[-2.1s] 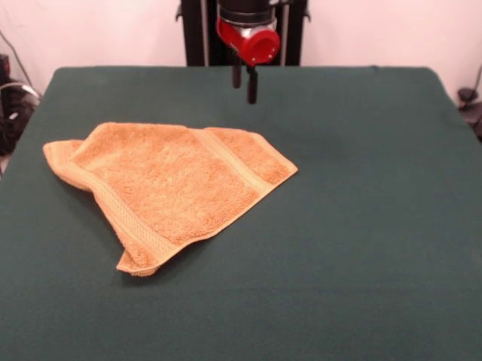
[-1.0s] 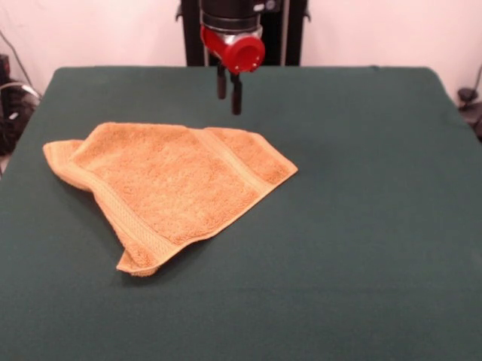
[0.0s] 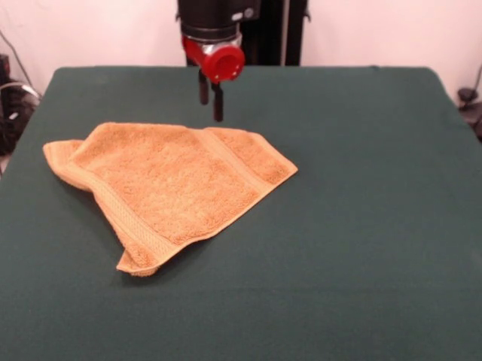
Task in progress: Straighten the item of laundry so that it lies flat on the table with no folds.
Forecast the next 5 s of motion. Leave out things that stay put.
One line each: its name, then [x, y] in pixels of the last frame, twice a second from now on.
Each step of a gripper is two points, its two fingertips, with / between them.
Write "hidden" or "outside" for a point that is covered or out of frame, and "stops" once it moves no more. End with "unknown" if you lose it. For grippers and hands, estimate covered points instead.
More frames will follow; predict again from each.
gripper: [220, 117]/[210, 105] [211, 131]/[200, 118] [213, 138]/[202, 125] [214, 138]/[203, 125] [214, 140]/[203, 127] [216, 147]/[206, 134] [216, 150]/[206, 137] [217, 151]/[207, 139] [215, 148]/[215, 148] stops

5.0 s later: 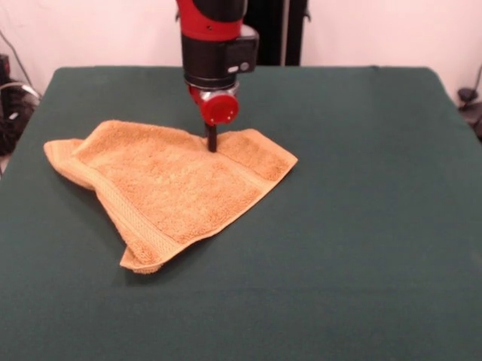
orange towel: [167, 180] [167, 180] [167, 180] [167, 180] [170, 178] [181, 168] [203, 154] [220, 145] [225, 143] stops
gripper: [215, 149]/[215, 149] [215, 149]/[215, 149] [215, 149]/[215, 149] [215, 148]/[215, 148] [216, 147]/[216, 147] [234, 142]/[234, 142] [270, 125]/[270, 125] [294, 117]/[294, 117] [296, 117]/[296, 117] [295, 118]/[295, 104] [293, 119]/[292, 104]

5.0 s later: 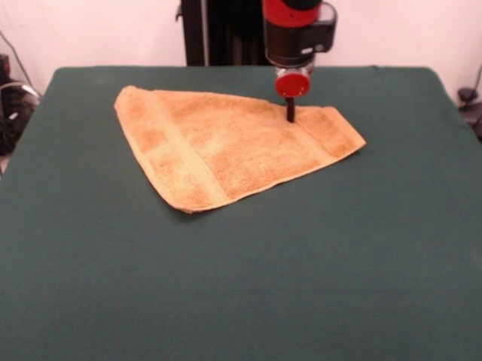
gripper: [293, 119]/[292, 104] [292, 117]/[291, 102] [278, 95]/[277, 79] [270, 82]/[270, 67] [257, 102]/[258, 86] [242, 123]/[244, 107] [234, 141]/[235, 124] [233, 146]/[233, 129] [223, 156]/[223, 139] [199, 181]/[200, 164] [172, 198]/[175, 180]

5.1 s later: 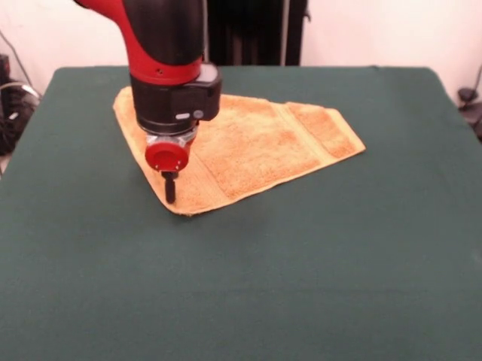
gripper: [172, 199]/[175, 181] [179, 202]/[182, 184] [180, 203]/[183, 185] [175, 208]/[178, 190] [174, 208]/[177, 190] [177, 212]/[180, 194] [191, 220]/[194, 201] [201, 235]/[204, 215] [201, 240]/[203, 220] [202, 239]/[203, 220] [206, 237]/[207, 217]

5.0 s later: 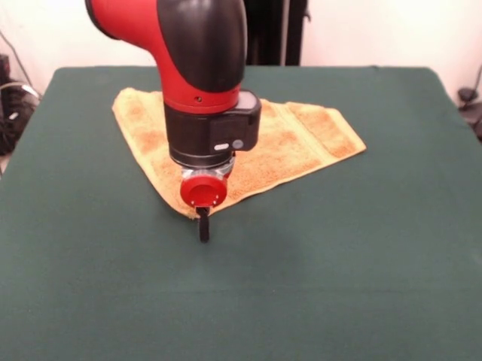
gripper: [206, 237]/[207, 217] [200, 231]/[201, 211] [190, 215]/[192, 195] [186, 212]/[188, 193] [188, 209]/[191, 190] [194, 206]/[196, 187] [194, 206]/[196, 187] [191, 207]/[194, 188] [184, 218]/[188, 200] [184, 229]/[188, 210] [184, 229]/[188, 211]

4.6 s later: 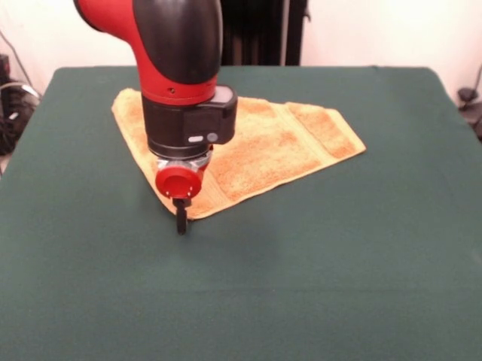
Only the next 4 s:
orange towel: [224, 145] [224, 147] [223, 148] [223, 149] [222, 150] [222, 150] [222, 150] [217, 164] [212, 180]
gripper: [183, 229]/[187, 211] [185, 224]/[187, 214] [186, 219]/[186, 219] [186, 220]/[186, 220] [185, 221]/[185, 221] [185, 222]/[185, 222] [185, 222]/[185, 222] [175, 244]/[175, 244] [167, 258]/[167, 258]

